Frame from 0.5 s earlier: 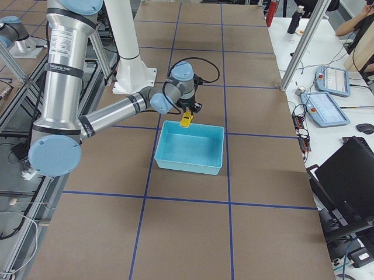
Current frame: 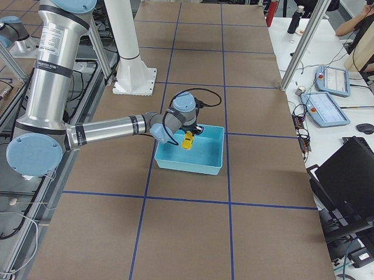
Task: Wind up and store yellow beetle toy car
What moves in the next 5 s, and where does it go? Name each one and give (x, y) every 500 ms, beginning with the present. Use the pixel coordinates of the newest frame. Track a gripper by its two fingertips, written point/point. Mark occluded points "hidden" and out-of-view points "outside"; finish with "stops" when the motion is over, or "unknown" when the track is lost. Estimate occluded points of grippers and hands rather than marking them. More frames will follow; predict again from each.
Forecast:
yellow beetle toy car: (188, 141) (188, 145) (189, 150) (189, 150) (189, 150) (189, 150) (189, 150) (189, 150) (189, 150) (189, 150) hidden
robot's right gripper: (187, 133)/(194, 135) (190, 140)/(196, 142) (188, 143)/(195, 144) (186, 140)/(196, 143) (185, 131)/(200, 137) (195, 124)/(208, 135) (208, 137)/(214, 154) (205, 155)/(202, 175) (202, 166)/(196, 185) (205, 174)/(200, 194) (207, 177)/(204, 197)

